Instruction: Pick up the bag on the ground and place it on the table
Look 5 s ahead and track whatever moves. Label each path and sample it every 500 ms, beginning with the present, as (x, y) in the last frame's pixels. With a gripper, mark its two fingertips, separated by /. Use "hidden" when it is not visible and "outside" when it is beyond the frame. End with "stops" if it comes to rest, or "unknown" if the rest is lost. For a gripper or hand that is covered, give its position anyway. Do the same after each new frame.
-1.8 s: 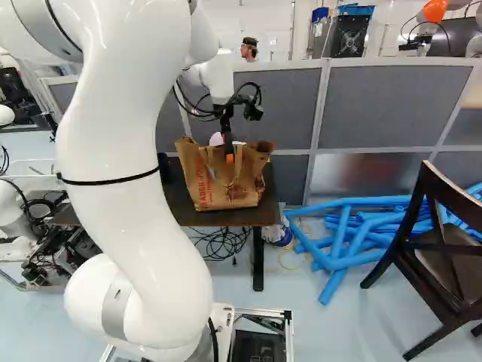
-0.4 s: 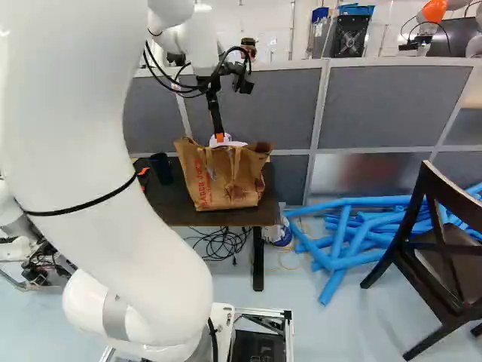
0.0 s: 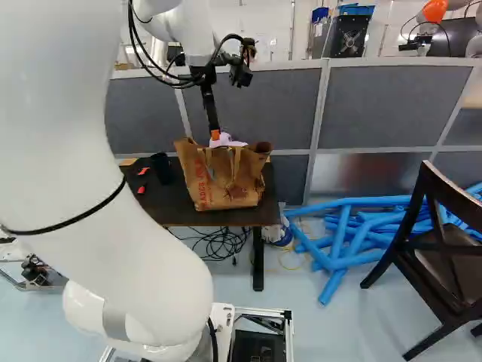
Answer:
black gripper with orange fingertips: (215, 140)/(214, 130) (210, 140)/(209, 130) (209, 140)/(209, 130) (210, 140)/(209, 130) (210, 140)/(209, 130) (210, 140)/(209, 130) (210, 140)/(209, 131) (213, 142)/(211, 133) (217, 146)/(216, 137) (224, 151)/(222, 142) (232, 157)/(227, 148)

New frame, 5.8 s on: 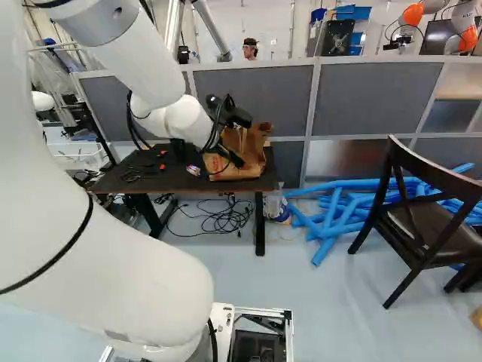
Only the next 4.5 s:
black gripper with orange fingertips: (243, 167)/(236, 159) (245, 170)/(233, 164) (247, 173)/(230, 169) (245, 174)/(225, 171) (244, 175)/(220, 173) (242, 176)/(216, 174) stops

